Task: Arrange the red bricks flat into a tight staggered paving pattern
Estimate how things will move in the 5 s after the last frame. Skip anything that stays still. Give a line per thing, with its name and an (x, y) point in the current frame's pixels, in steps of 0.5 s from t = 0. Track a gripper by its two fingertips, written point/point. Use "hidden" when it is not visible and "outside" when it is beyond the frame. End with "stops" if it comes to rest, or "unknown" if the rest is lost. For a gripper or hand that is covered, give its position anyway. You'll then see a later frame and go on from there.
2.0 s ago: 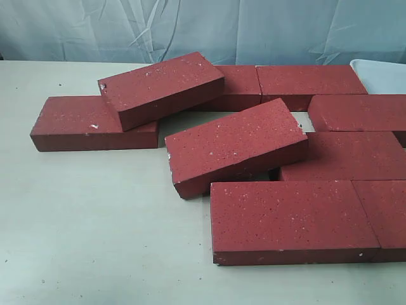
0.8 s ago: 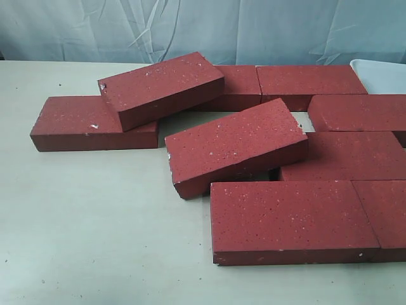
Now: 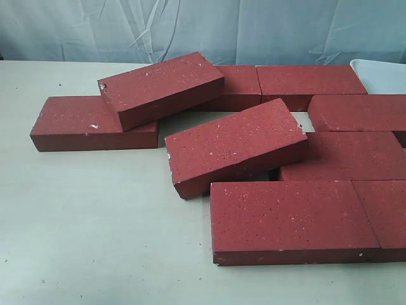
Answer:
robot's right gripper: outside outside outside outside (351, 30)/(351, 30) (314, 61)/(314, 61) stops

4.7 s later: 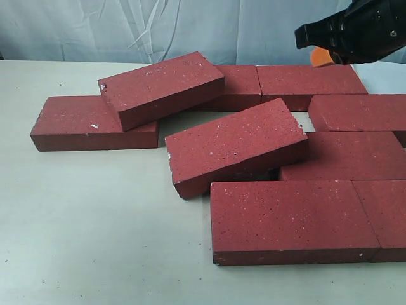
red brick: (236, 149) (236, 149) (236, 149) (236, 149) (236, 149) (236, 149) (230, 146) (223, 144) (215, 141) (200, 146) (194, 143)
red brick: (162, 90) (162, 90) (162, 90) (162, 90) (162, 90) (162, 90) (161, 89) (160, 89) (159, 87) (156, 85) (156, 84)
red brick with white chip: (97, 123) (97, 123) (97, 123) (97, 123) (97, 123) (97, 123) (96, 121) (94, 120) (92, 118) (88, 111) (86, 111)
robot's left gripper: outside (22, 145)/(22, 145) (76, 166)/(76, 166) (144, 174)/(144, 174) (173, 173)/(173, 173) (200, 196)/(200, 196) (196, 200)/(196, 200) (191, 203)/(191, 203) (188, 195)/(188, 195) (179, 186)/(179, 187) (171, 161)/(171, 161)
robot's right gripper: (314, 61)/(314, 61) (315, 62)/(315, 62) (301, 96)/(301, 96) (298, 114)/(298, 114) (315, 125)/(315, 125) (310, 132)/(310, 132) (309, 113)/(309, 113) (305, 137)/(305, 137) (278, 135)/(278, 135) (265, 135)/(265, 135) (279, 111)/(279, 111)

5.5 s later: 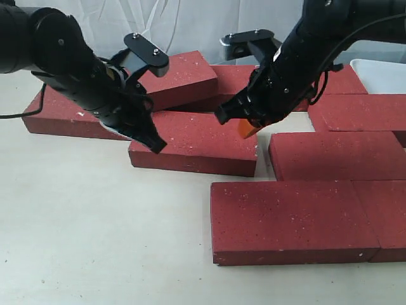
red brick: (194, 143) (194, 143) (195, 141) (197, 136) (199, 128) (201, 122) stops
robot's left gripper: (156, 135)/(156, 136) (152, 179)/(152, 179) (157, 177)/(157, 177) (160, 175)/(160, 175) (163, 155)/(164, 155) (164, 148)/(164, 148) (163, 157)/(163, 157) (160, 148)/(161, 148) (118, 126)/(118, 126) (91, 114)/(91, 114) (118, 130)/(119, 130)
robot's right gripper: (240, 135)/(240, 135) (233, 170)/(233, 170) (240, 170)/(240, 170) (245, 163)/(245, 163) (240, 154)/(240, 154) (243, 145)/(243, 145) (242, 149)/(242, 149) (244, 144)/(244, 144) (258, 122)/(258, 122) (272, 127)/(272, 127) (276, 108)/(276, 108)

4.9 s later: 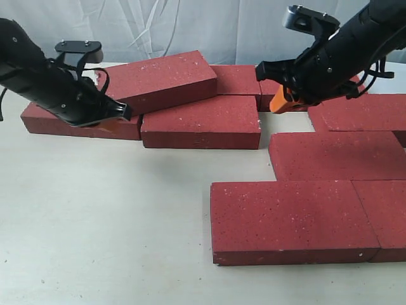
red brick: (201, 121) (201, 121) (201, 121) (203, 121) (206, 121) (210, 121) (214, 121) (219, 121) stops
robot's left gripper: (116, 126)/(116, 126) (112, 149)/(112, 149) (122, 152)/(122, 152) (136, 144)/(136, 144) (142, 139)/(142, 139) (152, 142)/(152, 142) (159, 136)/(159, 136) (148, 122)/(148, 122) (147, 118)/(147, 118) (127, 64)/(127, 64) (132, 62)/(132, 62)

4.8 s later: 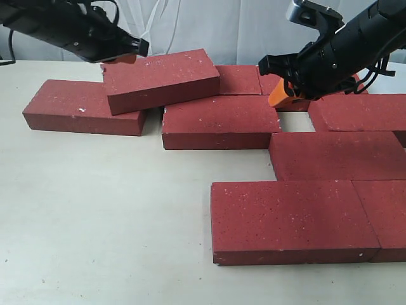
red brick: (221, 121) (221, 121) (221, 121) (221, 121) (221, 121) (221, 121) (222, 121) (223, 121) (234, 121) (247, 121) (251, 121)
robot's left gripper: (136, 56)/(136, 56) (125, 69)/(125, 69) (129, 54)/(129, 54) (129, 69)/(129, 69) (142, 123)/(142, 123) (162, 118)/(162, 118) (160, 117)/(160, 117) (160, 121)/(160, 121) (176, 122)/(177, 122) (190, 119)/(190, 119) (187, 117)/(187, 117)

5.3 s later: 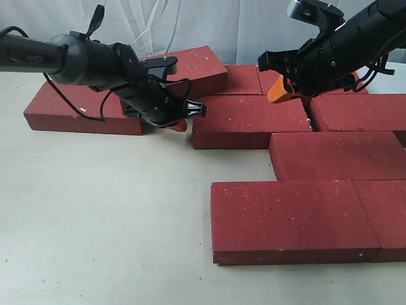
red brick: (251, 121) (259, 121) (262, 121) stops
red brick with white chip: (89, 107) (89, 107) (89, 107) (89, 107) (89, 107) (89, 107) (89, 107) (89, 107) (89, 108) (89, 114) (88, 122)
robot's left gripper: (186, 127)/(186, 127) (202, 126)/(202, 126) (210, 125)/(211, 125) (206, 126)/(207, 126) (172, 121)/(173, 121) (93, 97)/(93, 97) (76, 88)/(76, 88) (85, 99)/(85, 99) (89, 95)/(90, 95) (92, 107)/(92, 107) (89, 127)/(89, 127)
robot's right gripper: (270, 99)/(270, 99) (270, 99)/(270, 99) (270, 98)/(270, 98) (270, 99)/(270, 99) (270, 102)/(270, 102) (267, 107)/(267, 107) (263, 110)/(263, 110) (228, 132)/(228, 132) stops

